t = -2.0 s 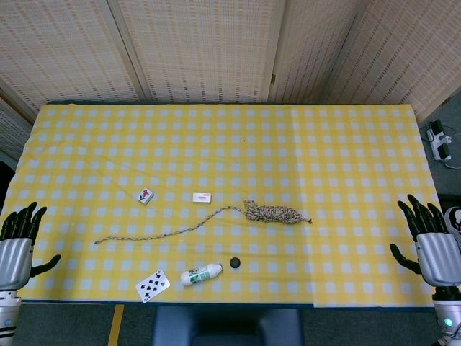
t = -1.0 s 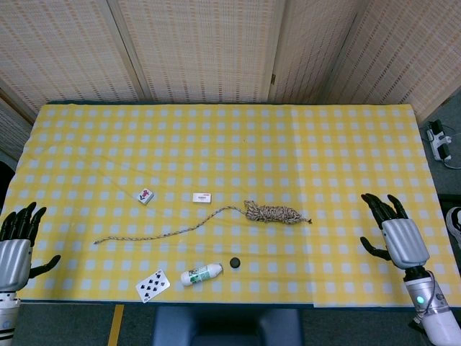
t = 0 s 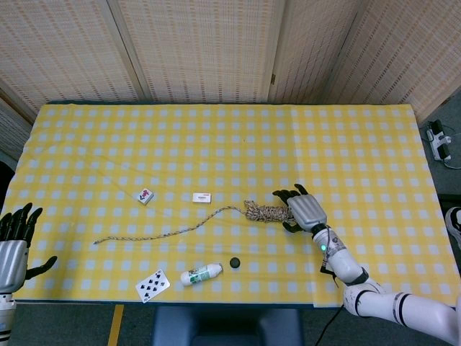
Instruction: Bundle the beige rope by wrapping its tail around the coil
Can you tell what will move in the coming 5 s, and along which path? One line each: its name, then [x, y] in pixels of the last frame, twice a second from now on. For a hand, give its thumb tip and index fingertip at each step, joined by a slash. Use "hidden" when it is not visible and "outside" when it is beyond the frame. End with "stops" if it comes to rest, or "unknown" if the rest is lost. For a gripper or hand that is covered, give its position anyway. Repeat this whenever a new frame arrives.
beige coiled rope: [249, 216] [249, 216] [248, 217] [245, 212] [243, 212] [243, 212] [243, 213] [244, 213] [241, 214] [224, 227] [207, 231]
left robot hand: [55, 257]/[41, 209] [57, 257]/[43, 209] [71, 252]/[62, 209] [101, 242]/[104, 222] [118, 243]/[121, 228] [121, 241]/[123, 232] [123, 241]/[124, 234] [123, 239]/[123, 234] [124, 229]/[124, 225] [137, 199]/[138, 194] [164, 188]/[165, 183]
right robot hand: [284, 223]/[273, 193] [280, 223]/[272, 200] [278, 220]/[275, 206] [274, 215]/[271, 202] [272, 214]/[270, 201] [272, 214]/[270, 201] [272, 215]/[270, 202] [272, 215]/[270, 202] [268, 218]/[265, 205] [243, 235]/[238, 221] [220, 243]/[215, 228]

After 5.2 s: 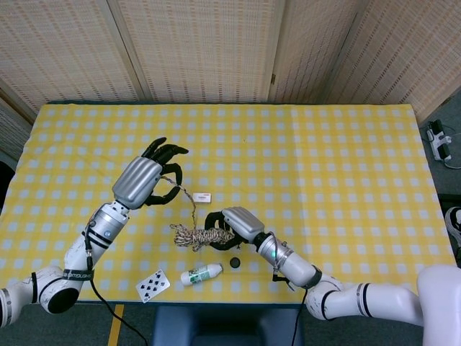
beige coiled rope: [200, 231] [197, 213] [209, 185] [219, 180] [213, 194] [197, 221] [189, 235] [187, 234] [192, 221] [199, 202] [208, 190]
left robot hand: [178, 188]/[179, 183] [178, 211]/[179, 206] [148, 223]/[150, 218] [135, 219]/[136, 215] [135, 210]/[136, 206] [149, 200]/[150, 195] [167, 196]/[168, 191] [180, 204]/[182, 200] [182, 222]/[185, 218] [175, 232]/[177, 228] [159, 230]/[161, 226]
right robot hand: [212, 244]/[207, 228] [201, 222]/[201, 206] [218, 197]/[223, 177] [226, 192]/[232, 172] [224, 206]/[226, 186] [210, 234]/[206, 214] [200, 247]/[196, 229] [196, 246]/[194, 228] [197, 233]/[198, 215] [206, 218]/[207, 198] [216, 207]/[218, 187]

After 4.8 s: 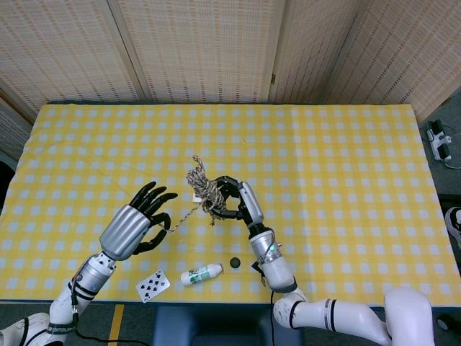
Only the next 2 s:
beige coiled rope: [204, 192] [215, 188] [215, 191] [228, 191] [238, 191]
left robot hand: [164, 232]/[166, 228] [152, 226]/[154, 223] [151, 229]/[158, 213] [121, 228]/[126, 202] [89, 226]/[91, 200]
right robot hand: [212, 210]/[213, 189] [221, 204]/[224, 183] [222, 204]/[225, 184] [234, 203]/[235, 184] [243, 203]/[245, 185]

